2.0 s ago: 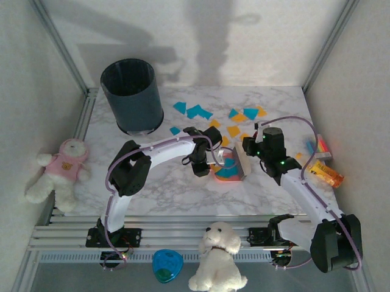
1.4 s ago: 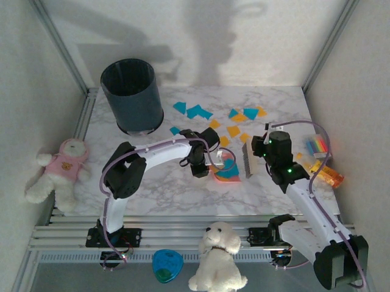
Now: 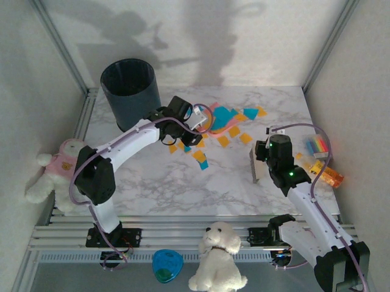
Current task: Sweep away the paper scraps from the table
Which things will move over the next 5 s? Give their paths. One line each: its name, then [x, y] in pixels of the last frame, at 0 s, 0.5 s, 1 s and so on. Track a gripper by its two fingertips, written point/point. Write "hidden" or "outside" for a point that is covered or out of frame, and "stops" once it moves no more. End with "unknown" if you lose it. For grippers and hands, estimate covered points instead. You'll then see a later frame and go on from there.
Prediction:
pink dustpan: [218, 120] [205, 99] [190, 80] [169, 66] [155, 58] [149, 59] [146, 63] [143, 64] [141, 64] stops
large blue paper scrap: [222, 117] [211, 95] [192, 75] [170, 59] [154, 51] [147, 54] [143, 62] [141, 65] hidden hidden hidden
orange paper scrap: [208, 122] [200, 102] [183, 85] [165, 72] [154, 62] [146, 65] [140, 73] hidden hidden hidden hidden
robot's left gripper: [197, 136]/[200, 139] [191, 117]/[195, 120] [179, 103]/[182, 105] [164, 89]/[167, 89] [158, 82]/[160, 80] [153, 83]/[155, 81] [151, 86]/[152, 83] [150, 87]/[151, 83] [150, 85]/[149, 82] stops

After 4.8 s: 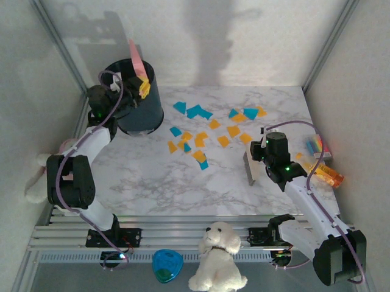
pink dustpan: [137, 63] [141, 62] [159, 69] [175, 91] [173, 105] [168, 111] [163, 107] [162, 106] [163, 108] [164, 109] [166, 114]
beige hand brush: [252, 164] [252, 164] [252, 164] [249, 164] [235, 159] [216, 152] [197, 144] [184, 136] [186, 140] [191, 147] [204, 150]
orange paper scrap: [172, 147] [172, 147] [172, 147] [172, 147] [172, 147] [172, 147] [172, 147] [172, 147] [175, 150] [180, 153] [194, 157]
orange paper scrap: [199, 156] [199, 156] [199, 156] [199, 156] [199, 156] [199, 156] [199, 156] [199, 156] [200, 157] [202, 158] [214, 161]
blue paper scrap: [204, 164] [204, 164] [204, 164] [204, 164] [204, 164] [204, 164] [204, 164] [204, 164] [205, 165] [207, 165] [221, 164]
orange paper scrap: [186, 136] [186, 136] [186, 136] [186, 136] [186, 136] [186, 136] hidden hidden hidden hidden [200, 140]
robot's left gripper: [149, 84]/[148, 81] [148, 85]/[149, 82] [160, 93]/[164, 92] [167, 112]/[172, 113] [163, 137]/[167, 139] [157, 131]/[162, 133] [153, 129]/[158, 130] [153, 129]/[158, 131] [153, 129]/[158, 131] [154, 131]/[159, 132] [156, 134]/[160, 135]
robot's right gripper: [254, 144]/[259, 144] [254, 144]/[259, 144] [254, 143]/[259, 144] [252, 144]/[257, 144] [245, 141]/[249, 141] [227, 131]/[230, 133] [208, 121]/[211, 123] [198, 117]/[200, 119] [195, 119]/[198, 121] [204, 125]/[207, 127] [215, 128]/[219, 129]

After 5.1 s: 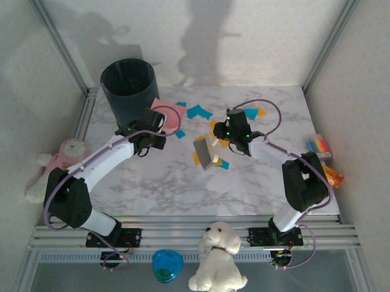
pink dustpan: [167, 116] [178, 124] [186, 139] [194, 156] [194, 167] stops
beige hand brush: [207, 151] [218, 154] [228, 156] [240, 158] [254, 163] [256, 165] [250, 162] [240, 160] [228, 160] [220, 160] [218, 160]
orange paper scrap: [197, 158] [210, 164] [213, 165] [214, 165] [213, 165] [213, 165] [213, 165] [213, 165] [208, 164] [199, 163] [197, 163]
orange paper scrap: hidden hidden hidden [221, 160] [221, 160] [221, 160] [221, 160] [220, 160] [211, 162] [202, 162] [200, 163]
blue paper scrap: hidden hidden hidden [224, 164] [224, 164] [224, 164] [224, 164] [222, 164] [213, 166] [205, 168] [202, 168]
orange paper scrap: [216, 162] [229, 164] [231, 165] [231, 165] [231, 165] [231, 165] [231, 165] [230, 165] [220, 166] [211, 167] [207, 169]
blue paper scrap: [224, 164] [238, 165] hidden hidden [240, 165] [240, 165] [240, 165] [236, 166] [226, 167] [217, 168] [212, 168]
orange paper scrap: [200, 140] [207, 144] [209, 144] [210, 145] [210, 145] [210, 145] [210, 145] [210, 145] [209, 144] [207, 143] [205, 143]
orange paper scrap: hidden hidden hidden [214, 147] [214, 147] [214, 147] [214, 147] [214, 147] [213, 146] [209, 145] [207, 145]
robot's left gripper: [156, 136]/[161, 137] [164, 142]/[168, 145] [169, 152]/[172, 155] [173, 168]/[175, 171] [172, 176]/[174, 180] stops
robot's right gripper: [217, 128]/[221, 130] [223, 132]/[228, 132] [229, 132]/[233, 133] [244, 135]/[249, 135] [257, 138]/[263, 138] [257, 143]/[262, 143] [246, 140]/[251, 140] [233, 142]/[238, 141] [218, 144]/[223, 142] [209, 144]/[214, 142] [207, 144]/[212, 142]

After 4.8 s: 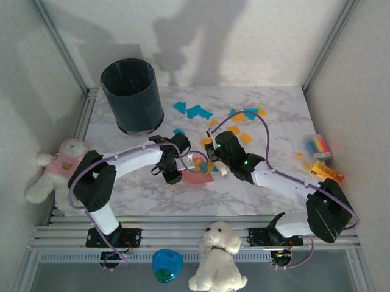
pink dustpan: [194, 169] [194, 169] [194, 169] [194, 168] [192, 165] [190, 163] stops
beige hand brush: [218, 160] [218, 159] [218, 160] [215, 162] [215, 157] [217, 146] [215, 141] [212, 144] [210, 149] stops
orange paper scrap: [197, 163] [197, 163] [197, 163] [196, 164] [192, 163] [189, 161] stops
orange paper scrap: [200, 162] [201, 164] [201, 164] [200, 165] [197, 163] [195, 160] stops
blue paper scrap: [203, 168] [199, 169] [198, 169] [195, 169] [191, 167] [188, 165] stops
orange paper scrap: [208, 168] [204, 170] [202, 170] [199, 170] [195, 168] [192, 166] stops
blue paper scrap: [214, 168] [210, 169] [208, 169] [206, 169] [202, 167] [200, 164] stops
orange paper scrap: [205, 142] [204, 143] [203, 144] [203, 144] [203, 144] [203, 144] [203, 144] [202, 145] [198, 151] stops
orange paper scrap: [208, 144] [205, 146] [204, 147] [204, 147] [204, 147] [204, 147] [204, 147] [204, 148] [202, 155] stops
robot's left gripper: [173, 176]/[175, 180] [173, 176]/[175, 180] [173, 176]/[175, 180] [173, 176]/[175, 180] [171, 173]/[173, 177] [169, 171]/[171, 175] stops
robot's right gripper: [208, 144]/[213, 142] [209, 143]/[213, 141] [213, 143]/[218, 141] [205, 145]/[210, 144] [209, 142]/[213, 140] [210, 125]/[214, 123] [203, 124]/[208, 121] [202, 127]/[206, 125] [201, 134]/[205, 131] [204, 129]/[208, 127] [207, 131]/[212, 129]

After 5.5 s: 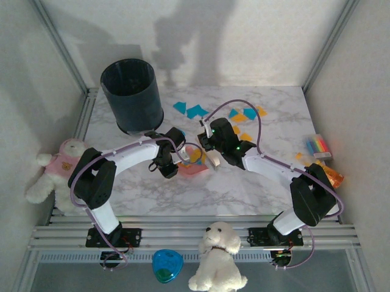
pink dustpan: [189, 161] [189, 161] [189, 161] [190, 158] [191, 144] [190, 125] [179, 106] [168, 87] [158, 74] [147, 68] [141, 64]
beige hand brush: [210, 153] [207, 155] [208, 154] [217, 152] [232, 150] [241, 153] [241, 155] stops
orange paper scrap: [187, 161] [185, 162] [185, 162] [185, 160] [186, 147] [184, 128] [174, 110] [163, 91] [154, 78] [143, 73] hidden
orange paper scrap: [193, 158] [191, 159] [191, 159] [191, 156] [193, 142] [191, 122] [179, 103] [168, 83] [157, 70] [145, 66] hidden
blue paper scrap: [186, 163] [186, 165] [186, 165] [187, 162] [190, 149] [189, 130] [178, 111] [166, 92] [159, 80] hidden hidden
orange paper scrap: [191, 164] [191, 165] [191, 165] [192, 163] [195, 149] [194, 128] [182, 108] [170, 88] [163, 75] hidden hidden
blue paper scrap: [199, 162] [198, 162] [198, 162] [199, 160] [202, 145] [201, 123] [187, 101] [174, 78] [162, 62] [149, 58] [140, 55]
orange paper scrap: [197, 153] [192, 153] [192, 153] [192, 150] [193, 137] [190, 117] [178, 97] [167, 76] [156, 63] [144, 62] hidden
orange paper scrap: [200, 156] [195, 155] [194, 156] [195, 153] [196, 139] [194, 118] [182, 99] [169, 79] [158, 66] [146, 63] hidden
robot's left gripper: [168, 170]/[170, 174] [168, 170]/[170, 174] [168, 170]/[170, 174] [168, 169]/[171, 172] [171, 158]/[174, 162] [176, 140]/[180, 143] [174, 122]/[178, 124] [164, 108]/[168, 109] [153, 96]/[156, 95] [146, 90]/[148, 88] [145, 89]/[146, 87]
robot's right gripper: [201, 135]/[205, 133] [197, 137]/[201, 135] [201, 137]/[206, 135] [213, 133]/[218, 132] [235, 130]/[240, 130] [245, 134]/[251, 134] [245, 136]/[250, 137] stops

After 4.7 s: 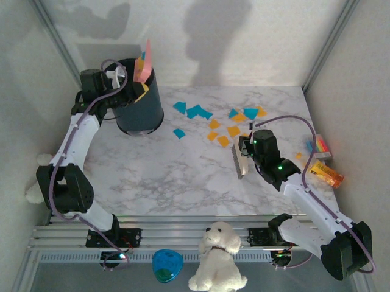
pink dustpan: [143, 66] [139, 63] [136, 60] [134, 62] [132, 63] [131, 65] [141, 63] [151, 61] [171, 73] [175, 86] [172, 96]
beige hand brush: [241, 158] [241, 158] [241, 158] [241, 159] [241, 159] [241, 159] [241, 160] [241, 160] [239, 159] [225, 152] [212, 144]
blue paper scrap: [143, 56] [137, 55] [132, 54] hidden hidden hidden hidden hidden hidden hidden hidden
robot's left gripper: [145, 91]/[147, 89] [142, 86]/[143, 83] [142, 86]/[143, 82] [142, 85]/[142, 81] [142, 83]/[141, 79] [141, 84]/[139, 80] [143, 84]/[142, 80] [153, 82]/[155, 80] [166, 98]/[170, 98] [168, 107]/[173, 108] [161, 115]/[166, 116]
robot's right gripper: [243, 138]/[248, 138] [243, 138]/[248, 138] [243, 138]/[248, 138] [243, 139]/[248, 139] [243, 139]/[248, 139] [243, 139]/[248, 139] [243, 140]/[248, 140] [243, 140]/[248, 140] [242, 139]/[247, 140] [233, 133]/[238, 134] [214, 117]/[218, 118]

